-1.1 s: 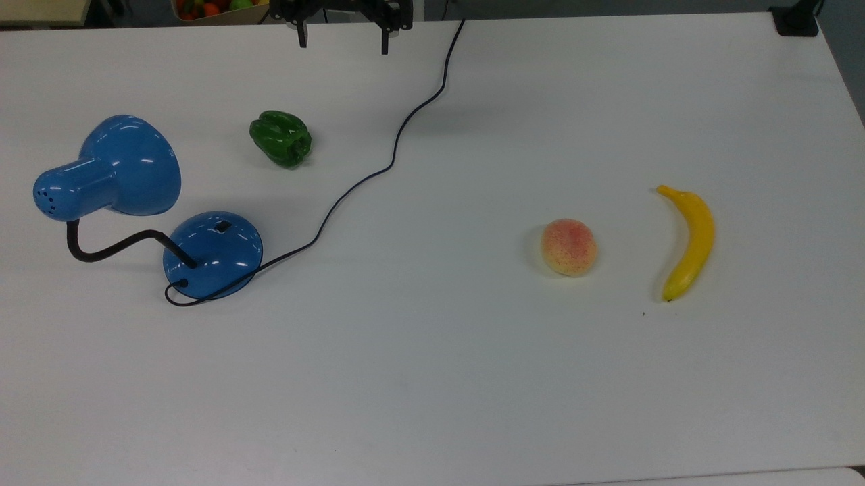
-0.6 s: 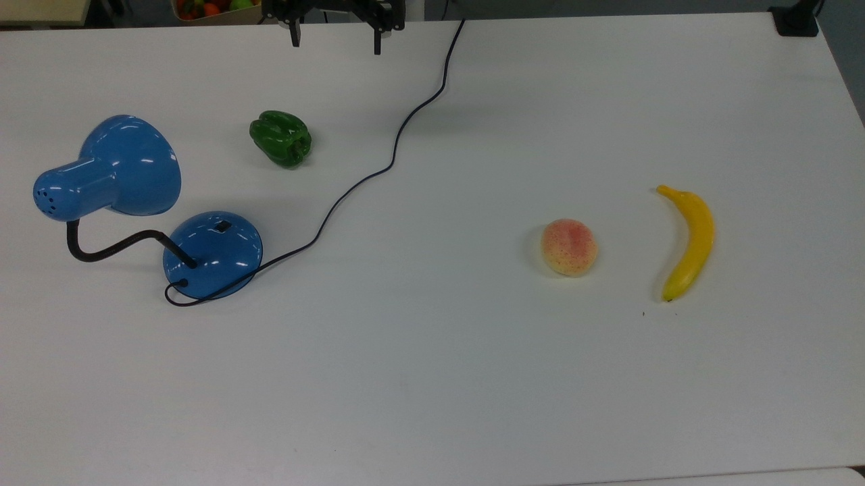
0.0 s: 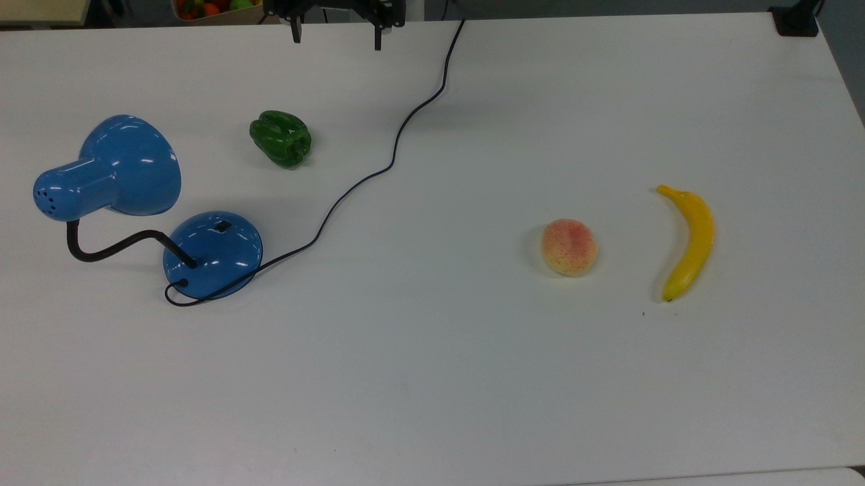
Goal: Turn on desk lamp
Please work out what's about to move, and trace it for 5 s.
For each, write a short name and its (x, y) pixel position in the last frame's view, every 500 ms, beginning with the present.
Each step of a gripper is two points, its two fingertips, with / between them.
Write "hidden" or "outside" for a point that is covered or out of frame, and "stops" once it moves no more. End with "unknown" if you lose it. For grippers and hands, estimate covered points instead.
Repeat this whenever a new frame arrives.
gripper: (301, 39)/(373, 47) (303, 37)/(374, 44) (328, 47)/(351, 49) (336, 49)/(337, 49) (301, 77)/(302, 78) (287, 128)/(287, 128) (259, 173)/(259, 173) (243, 200)/(243, 201) (230, 216)/(230, 217) (226, 223)/(227, 224) (215, 228)/(216, 229)

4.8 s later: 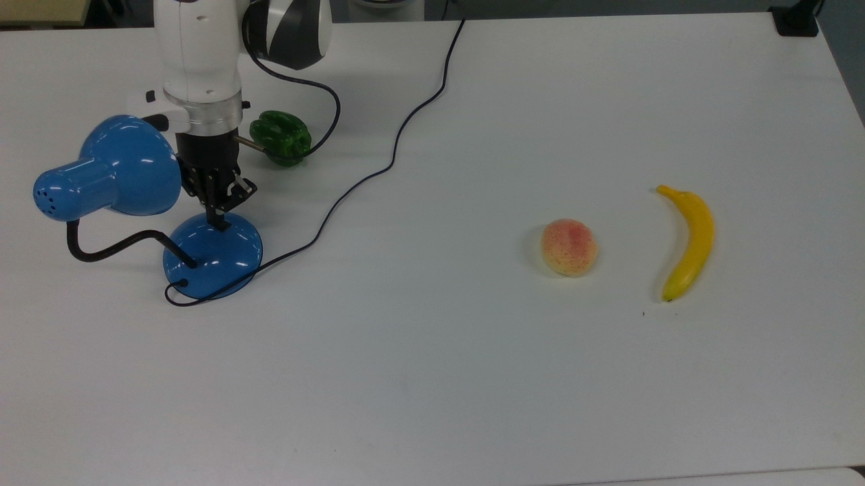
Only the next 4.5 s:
gripper: (216, 227)/(217, 227) (214, 231)/(215, 232) (214, 232)/(214, 232) (213, 235)/(214, 235) (213, 234)/(213, 234) (217, 200)/(218, 200) (265, 159)/(265, 159) (315, 98)/(316, 98) (335, 44)/(346, 44) (308, 25)/(374, 28)

